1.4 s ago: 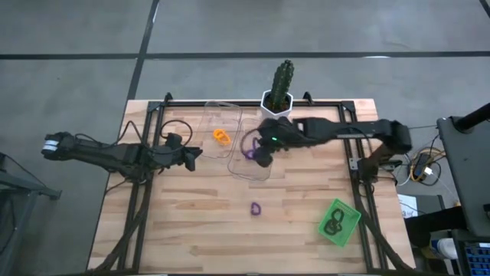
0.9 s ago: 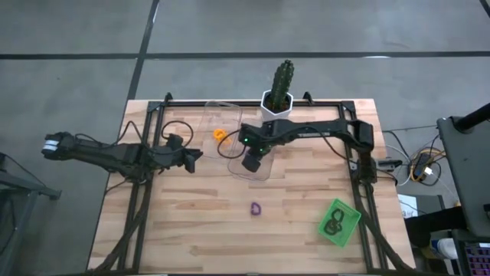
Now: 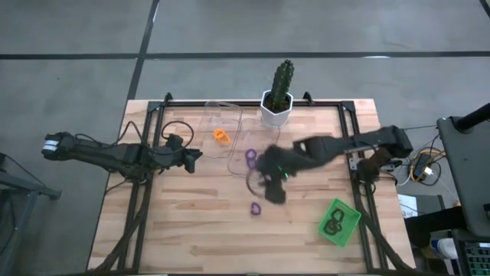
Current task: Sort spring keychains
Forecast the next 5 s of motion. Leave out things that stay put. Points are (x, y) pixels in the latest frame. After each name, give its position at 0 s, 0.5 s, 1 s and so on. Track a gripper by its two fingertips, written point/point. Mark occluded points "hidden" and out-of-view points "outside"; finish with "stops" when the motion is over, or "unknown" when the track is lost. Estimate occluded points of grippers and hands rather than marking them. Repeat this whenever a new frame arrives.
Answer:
purple spring keychain: (256, 209) (256, 209) hidden hidden hidden hidden hidden hidden hidden (253, 218) (253, 181)
robot's right gripper: (258, 182)/(258, 176) (261, 211)/(264, 204) (259, 212)/(264, 205) (257, 207)/(263, 203) (258, 209)/(265, 204) (258, 209)/(264, 205) (266, 208)/(266, 208) (268, 218)/(268, 218) (265, 228)/(265, 228) (247, 229)/(247, 229) (241, 204)/(241, 204)

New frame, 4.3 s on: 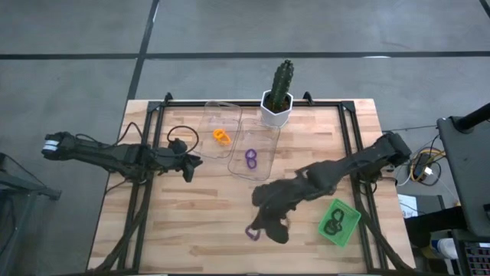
purple spring keychain: (253, 232) (253, 196) (253, 159) hidden hidden hidden hidden (247, 163) stops
robot's left gripper: (201, 158)/(203, 161) (200, 158)/(202, 161) (201, 158)/(203, 161) (198, 154)/(199, 157) (196, 153)/(198, 157) (194, 154)/(196, 157) (179, 147)/(179, 150) (179, 149)/(179, 152) (181, 151)/(181, 155) (185, 158)/(184, 163) (183, 156)/(182, 162)
robot's right gripper: (255, 230)/(255, 230) (244, 228)/(244, 228) (258, 162)/(258, 162) (255, 155)/(255, 155) (252, 157)/(252, 157) (250, 158)/(253, 155) (258, 158)/(260, 153) (276, 166)/(278, 162) (293, 169)/(293, 165) (308, 171)/(307, 168) (330, 166)/(328, 162)

